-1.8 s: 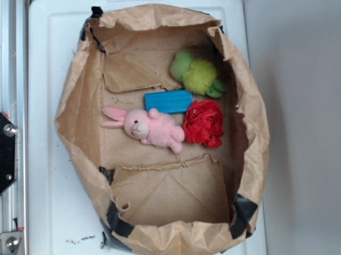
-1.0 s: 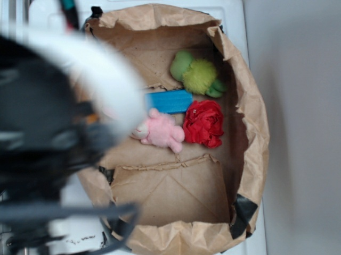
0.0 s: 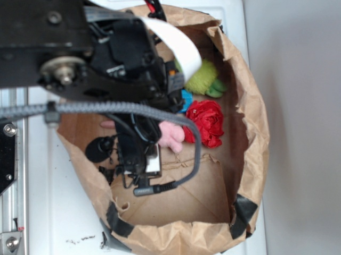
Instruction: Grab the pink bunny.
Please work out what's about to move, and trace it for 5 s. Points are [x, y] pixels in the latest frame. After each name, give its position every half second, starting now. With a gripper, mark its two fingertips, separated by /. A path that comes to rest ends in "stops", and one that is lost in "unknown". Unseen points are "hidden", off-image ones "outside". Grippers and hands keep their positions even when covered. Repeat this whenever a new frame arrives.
pink plush bunny: [150, 128] [150, 128] [150, 128] [150, 128] [150, 128] [149, 129] [152, 132] [160, 138] [167, 144] [173, 146] [170, 144]
red crumpled paper: [204, 123] [204, 123] [204, 123] [204, 123] [204, 123] [204, 123] [204, 123] hidden hidden hidden [212, 131]
black robot gripper: [150, 74]/[153, 158] [146, 73]/[149, 156] [144, 84]/[145, 158] [150, 94]/[150, 162] [153, 103]/[152, 164] [149, 112]/[146, 164] [146, 121]/[141, 158] [164, 124]/[160, 158] [182, 128]/[180, 159] [194, 127]/[193, 155] [183, 104]/[184, 151]

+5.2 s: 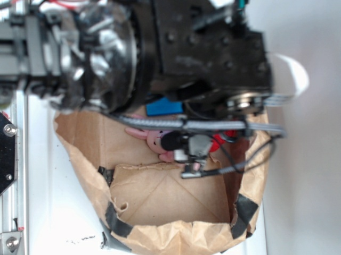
pink plush bunny: [169, 146] [167, 145] [164, 147] [163, 148] [163, 148] hidden hidden [169, 142] [169, 142] [168, 145] hidden
red crumpled paper: [212, 131] [208, 129] [207, 127] [206, 126] [206, 125] [207, 124] [210, 123] [213, 121] [215, 121] [215, 123] [213, 124]
black robot gripper: [179, 93]/[180, 151] [155, 103]/[152, 147] [141, 110]/[139, 161] [134, 118]/[131, 174] [152, 121]/[148, 183] [179, 123]/[174, 184] [182, 120]/[176, 181] [179, 118]/[172, 176] [178, 127]/[172, 170] [177, 139]/[172, 167] [176, 139]/[173, 166]

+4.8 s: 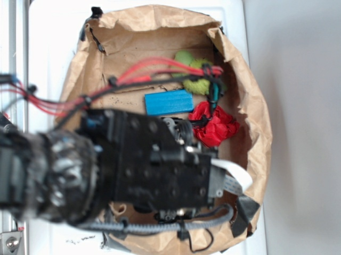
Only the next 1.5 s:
pink plush bunny: hidden [168, 132] [167, 119] [165, 106]
black robot gripper: [172, 150]/[168, 175] [182, 122]/[180, 151] [181, 105]/[179, 135] [177, 94]/[176, 123]

